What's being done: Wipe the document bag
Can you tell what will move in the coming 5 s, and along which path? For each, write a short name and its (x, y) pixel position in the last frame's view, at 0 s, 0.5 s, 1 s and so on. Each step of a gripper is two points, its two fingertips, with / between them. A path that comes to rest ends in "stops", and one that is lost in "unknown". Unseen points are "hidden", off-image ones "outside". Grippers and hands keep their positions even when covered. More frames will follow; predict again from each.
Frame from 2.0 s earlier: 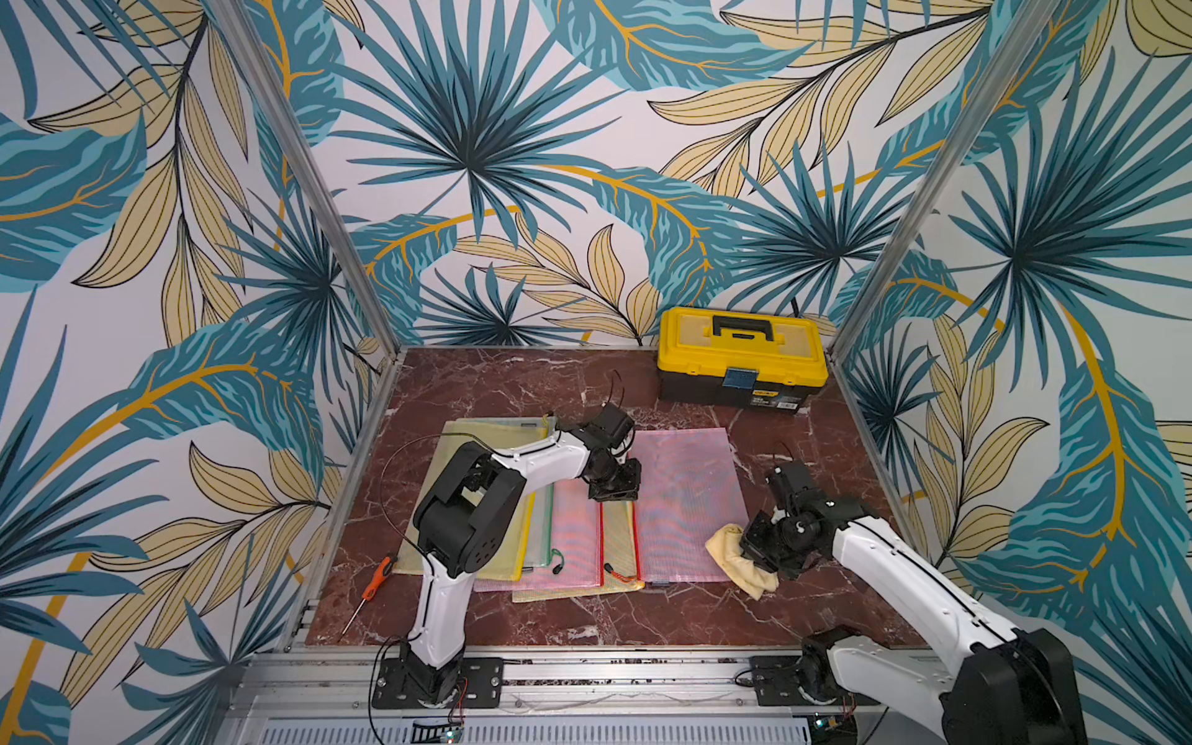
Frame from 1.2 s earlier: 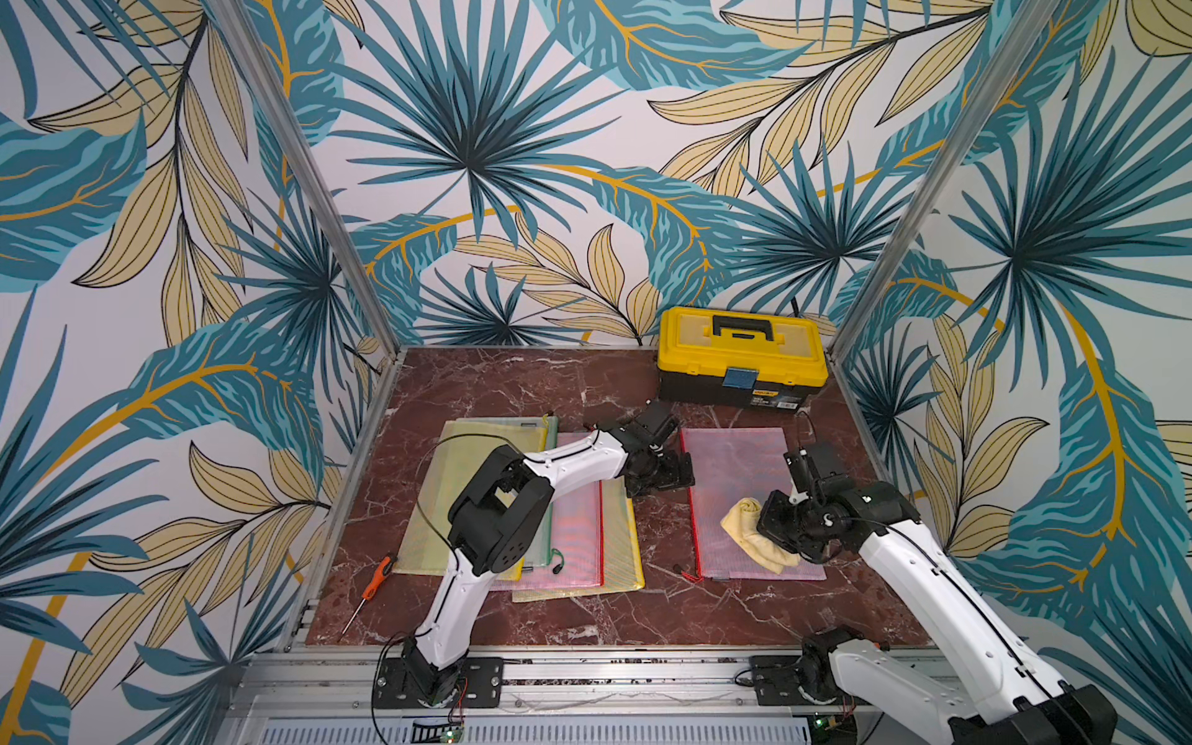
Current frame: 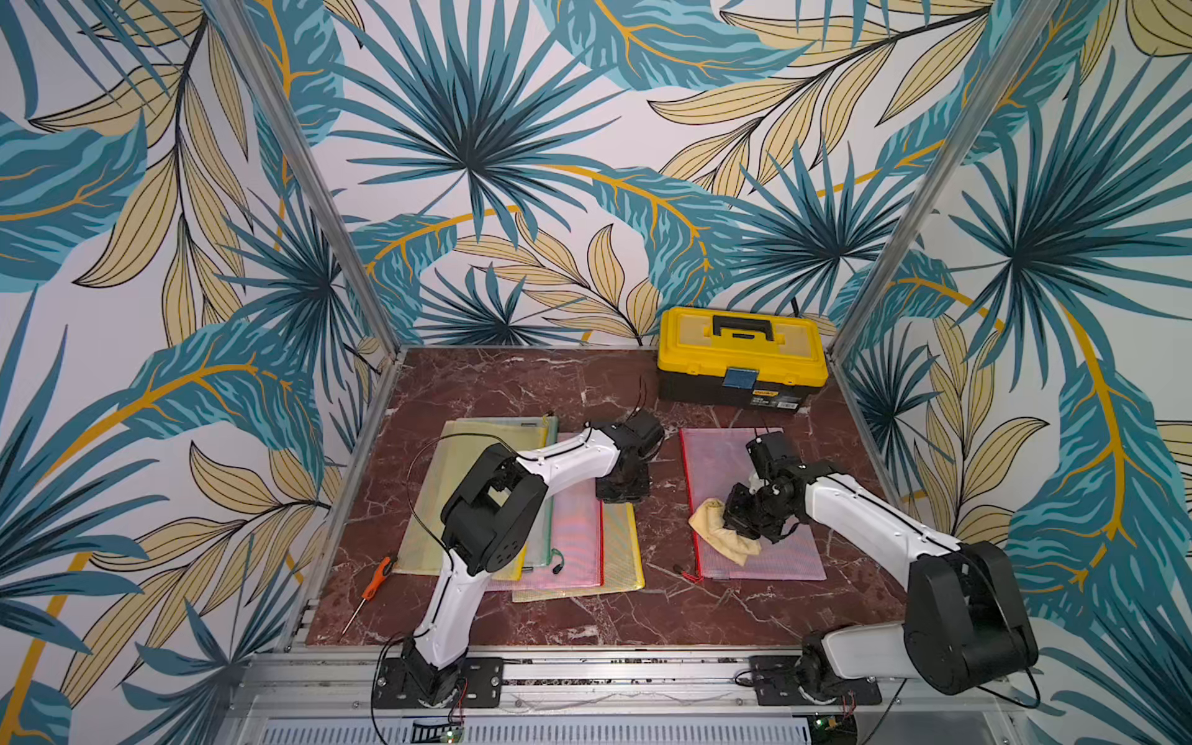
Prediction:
pink mesh document bag: (747, 503) (768, 510) (789, 517) (799, 521) stops
yellow mesh document bag: (572, 520) (618, 486) (665, 453) (688, 454) (697, 477) (676, 520) (672, 523) stops
pale yellow cloth: (724, 533) (724, 526) (724, 520) (733, 511) (747, 499) (702, 520) (699, 521) (698, 520) (664, 503) (645, 483) (652, 467)
robot's left gripper: (625, 501)/(633, 500) (637, 490)/(638, 490) (680, 428)/(680, 428) (656, 437)/(657, 437) (681, 442)/(682, 442) (622, 491)/(625, 490) (608, 505)/(628, 499) (616, 502)/(629, 499) (616, 508)/(616, 508) stops
robot's right gripper: (725, 526)/(729, 528) (693, 509)/(696, 511) (700, 516)/(703, 518) (736, 503)/(740, 505) (746, 496)/(749, 498) (701, 514)/(704, 516) (698, 516)/(701, 518) (696, 516)/(700, 518) (667, 503)/(670, 504) (642, 468)/(645, 469) (651, 462)/(655, 462)

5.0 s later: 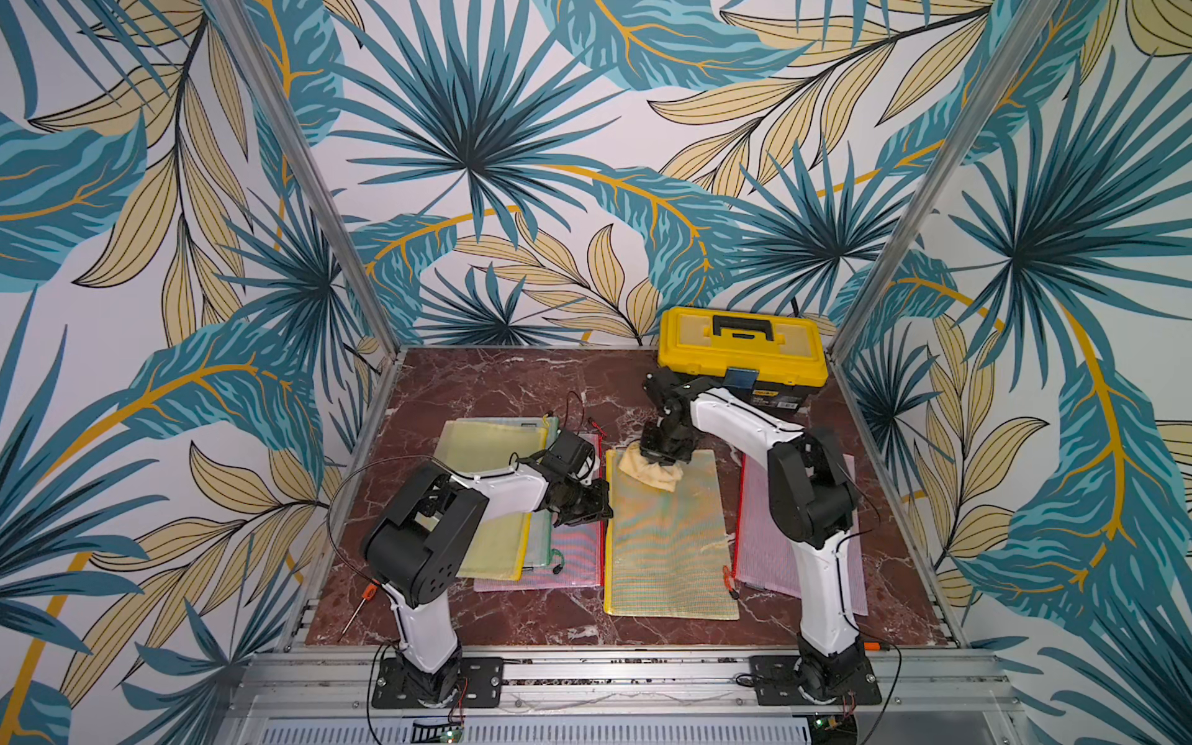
yellow mesh document bag: (669, 531) (661, 533) (660, 523) (658, 514) (657, 506) (655, 499) (618, 477) (551, 448) (509, 441) (611, 478) (627, 485)
pale yellow cloth: (652, 467) (702, 484) (679, 500) (656, 516) (637, 533) (644, 550) (700, 540) (723, 526) (718, 529) (729, 527) (718, 527)
robot's left gripper: (611, 515)/(612, 515) (606, 512)/(606, 512) (606, 507)/(606, 507) (602, 496)/(603, 496) (603, 490)/(603, 489) (600, 487)/(601, 487) (598, 482)/(598, 482) (506, 442)/(507, 442) (541, 423)/(541, 423) (665, 464)/(666, 464) (637, 443)/(677, 444)
robot's right gripper: (652, 462)/(655, 462) (702, 480)/(706, 481) (644, 503)/(647, 504) (653, 509)/(656, 510) (699, 528)/(702, 530) (629, 547)/(633, 548) (726, 556)/(730, 558) (724, 521)/(727, 524) (717, 525)/(721, 527) (733, 521)/(737, 523) (701, 520)/(705, 522)

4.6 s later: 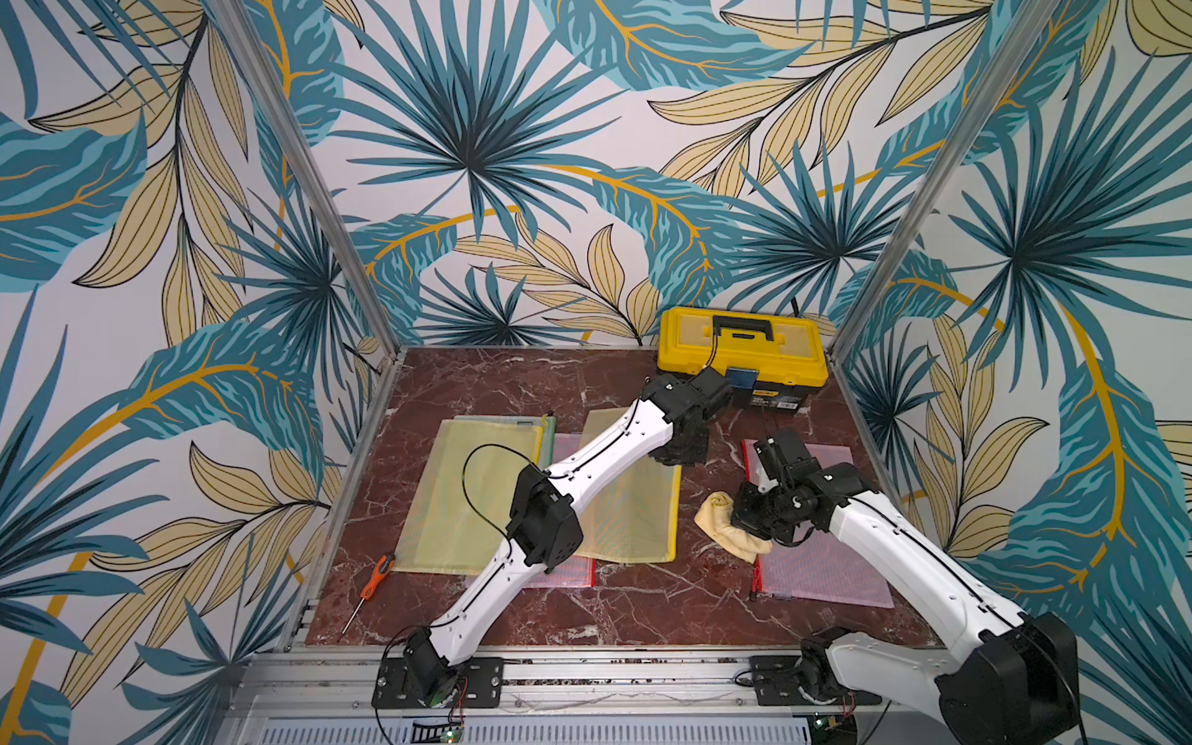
yellow mesh document bag: (628, 484) (626, 485) (625, 486) (624, 486) (627, 487) (641, 497) (654, 523) (652, 525) (650, 527) (652, 518) (646, 516)
pale yellow cloth: (732, 527) (715, 527) (698, 527) (685, 527) (683, 525) (670, 512) (626, 488) (652, 492) (678, 495) (643, 503) (696, 508)
robot's left gripper: (676, 459)/(686, 460) (611, 442)/(651, 441) (561, 478)/(590, 468) (565, 483)/(585, 474) (571, 483)/(578, 480) (589, 498)/(590, 498) (596, 527)/(596, 527) (595, 527)/(595, 527) (594, 523)/(594, 523) (596, 514)/(596, 514) (595, 508)/(595, 508)
robot's right gripper: (733, 521)/(737, 523) (692, 519)/(696, 521) (684, 521)/(687, 523) (684, 522)/(687, 523) (682, 523)/(686, 524) (673, 497)/(677, 498) (624, 484)/(628, 484) (652, 452)/(655, 453) (678, 493)/(682, 495) (644, 500)/(647, 501) (695, 504)/(699, 506)

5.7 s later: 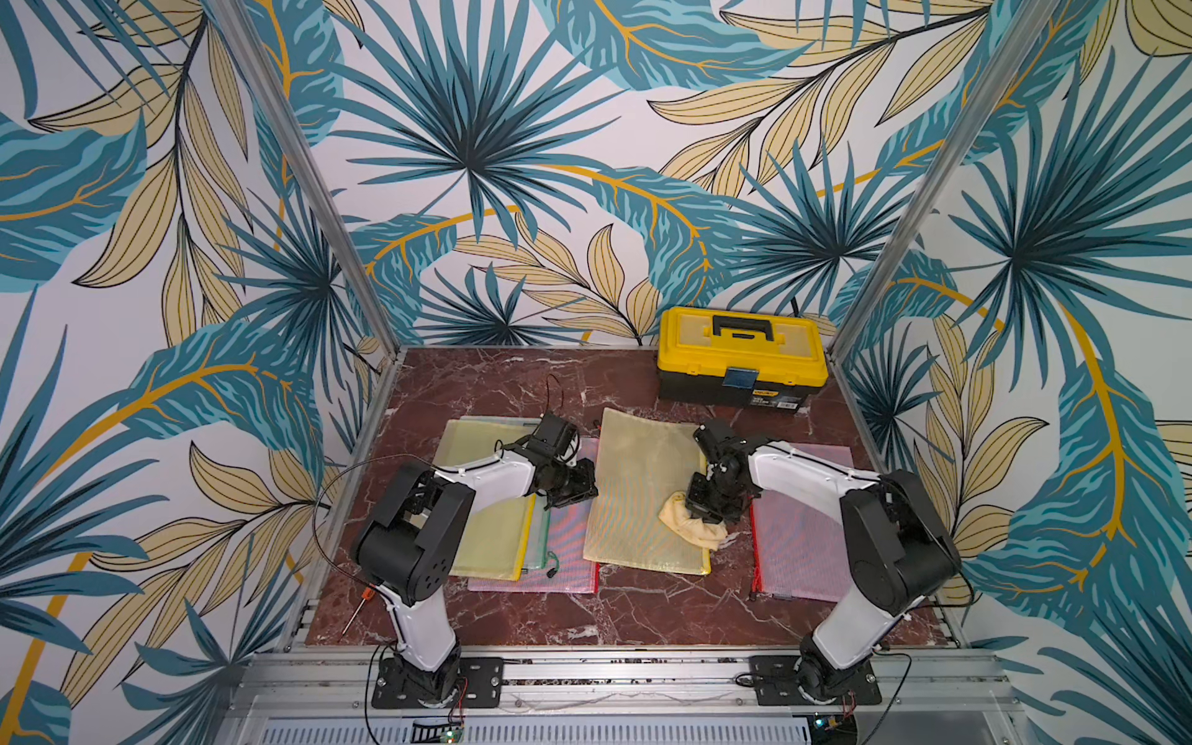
yellow mesh document bag: (650, 492) (643, 483) (636, 474) (631, 463) (656, 439) (764, 460) (789, 491) (769, 503) stops
pink mesh document bag: (540, 514) (540, 514) (540, 514) (540, 514) (540, 514) (540, 514) (540, 514) (540, 514) (541, 514) (544, 511) (553, 493)
pale yellow cloth: (693, 521) (699, 532) (707, 531) (725, 483) (782, 453) (859, 456) (859, 462) (816, 468) (783, 470) (756, 472) (754, 475)
robot's left gripper: (596, 492)/(596, 492) (592, 488)/(593, 488) (584, 495)/(584, 494) (600, 464)/(601, 464) (666, 394)/(666, 394) (782, 410)/(782, 410) (757, 468)/(758, 468) (657, 465)/(699, 469) (590, 498)/(621, 500) (603, 502)/(606, 503) (581, 457)/(581, 457)
robot's right gripper: (692, 518)/(695, 519) (597, 530)/(601, 531) (710, 540)/(714, 543) (719, 449)/(723, 451) (801, 445)/(805, 447) (881, 460)/(886, 463) (877, 468)/(882, 471) (823, 469)/(827, 471) (770, 465)/(775, 467) (764, 467)/(769, 469) (760, 470)/(764, 472)

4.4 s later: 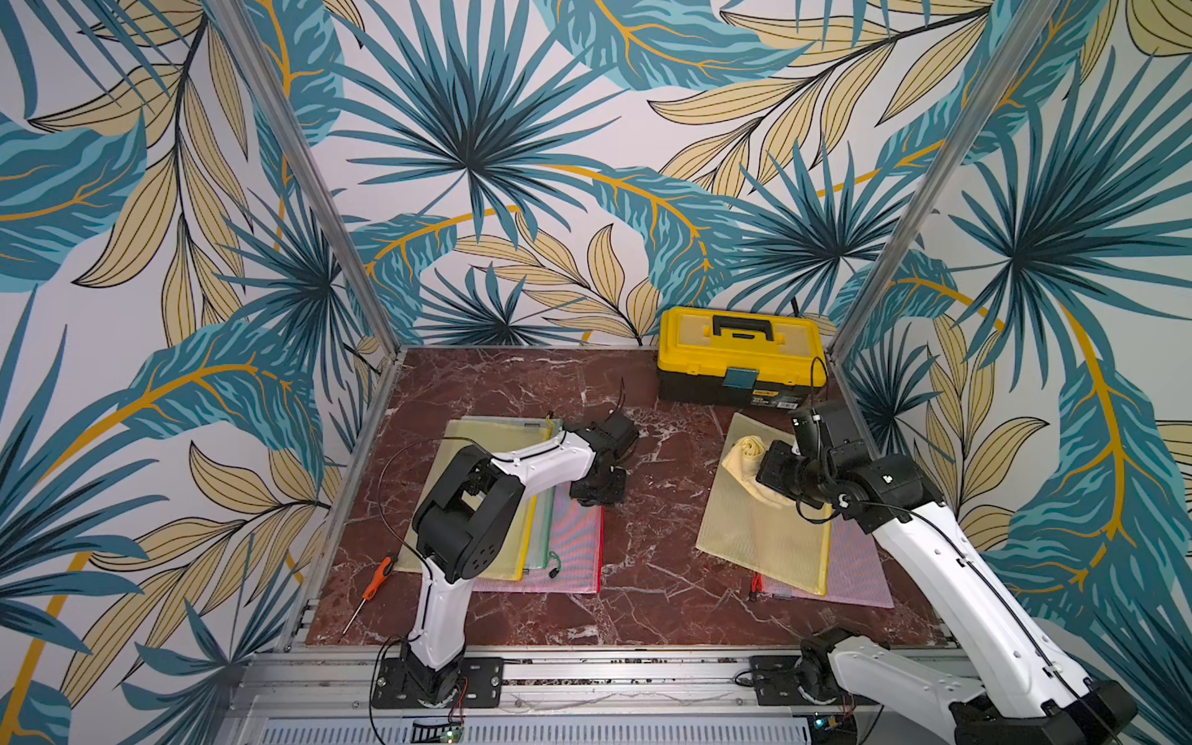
pink mesh document bag: (542, 514) (551, 496) (544, 454) (544, 432) (626, 499) (663, 502) stops
pale yellow cloth: (756, 471) (755, 474) (751, 477) (751, 479) (773, 497) (761, 512) (738, 520) (719, 527) stops
robot's left gripper: (600, 502)/(610, 503) (594, 483)/(594, 483) (523, 426)/(523, 426) (558, 400)/(558, 400) (672, 463)/(672, 463) (664, 457)/(710, 458) (597, 480)/(635, 476) (608, 501)/(639, 496) (618, 511)/(645, 505) (626, 520)/(648, 509) (616, 502)/(620, 500)
robot's right gripper: (765, 467)/(769, 469) (760, 468)/(765, 470) (757, 473)/(761, 475) (759, 476)/(763, 478) (784, 493)/(788, 496) (750, 510)/(754, 512) (722, 528)/(725, 529) stops

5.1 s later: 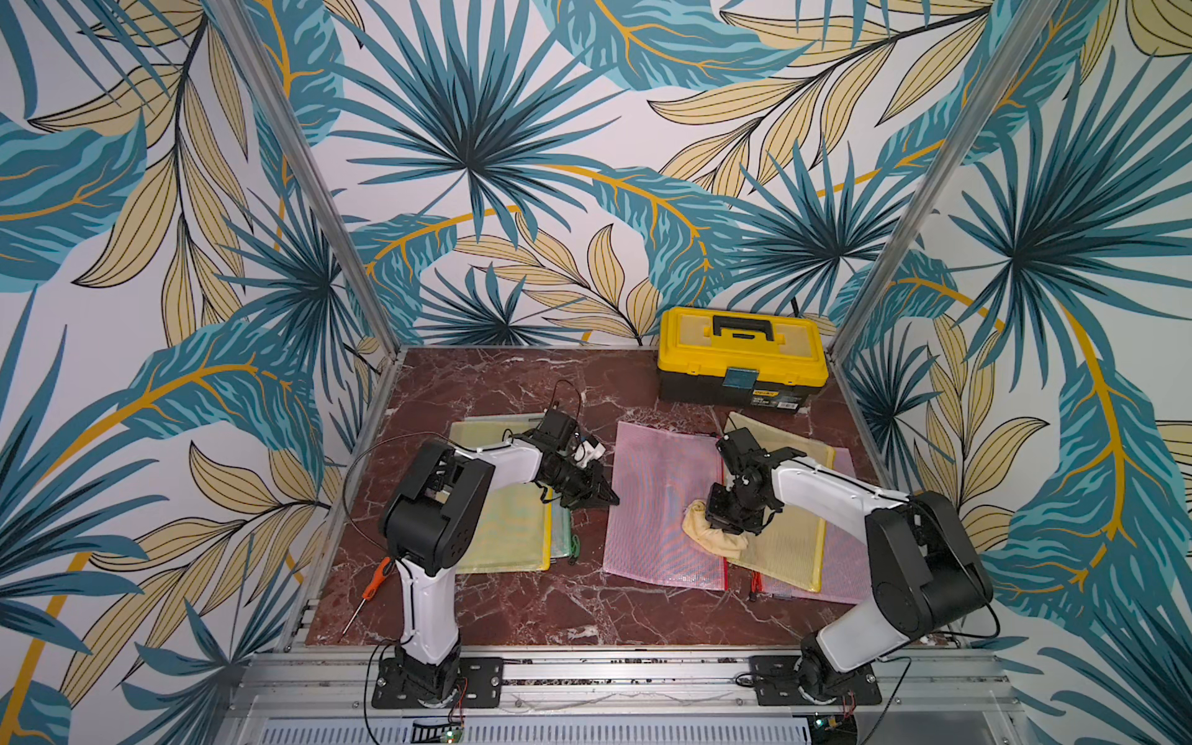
pink mesh document bag: (667, 507) (667, 521) (663, 527) (661, 529) (658, 527) (656, 524) (653, 516) (652, 508) (648, 497) (646, 488) (644, 486)
pale yellow cloth: (713, 529) (659, 494) (630, 476) (642, 469) (684, 474) (678, 481) (702, 490) (706, 501) (628, 514) (683, 525) (656, 525)
robot's left gripper: (617, 504)/(620, 502) (618, 527)/(618, 527) (614, 533)/(614, 533) (614, 532)/(614, 532) (609, 531)/(610, 531) (606, 529)/(607, 529) (603, 520)/(603, 519) (603, 516)/(603, 516) (601, 507)/(601, 507) stops
robot's right gripper: (713, 526)/(716, 528) (658, 489)/(662, 490) (626, 459)/(630, 460) (625, 476)/(629, 476) (703, 466)/(707, 467) (646, 479)/(650, 481) (647, 488)/(650, 490) (704, 497)/(707, 499) (627, 511)/(630, 512) (682, 519)/(685, 521) (658, 523)/(662, 524)

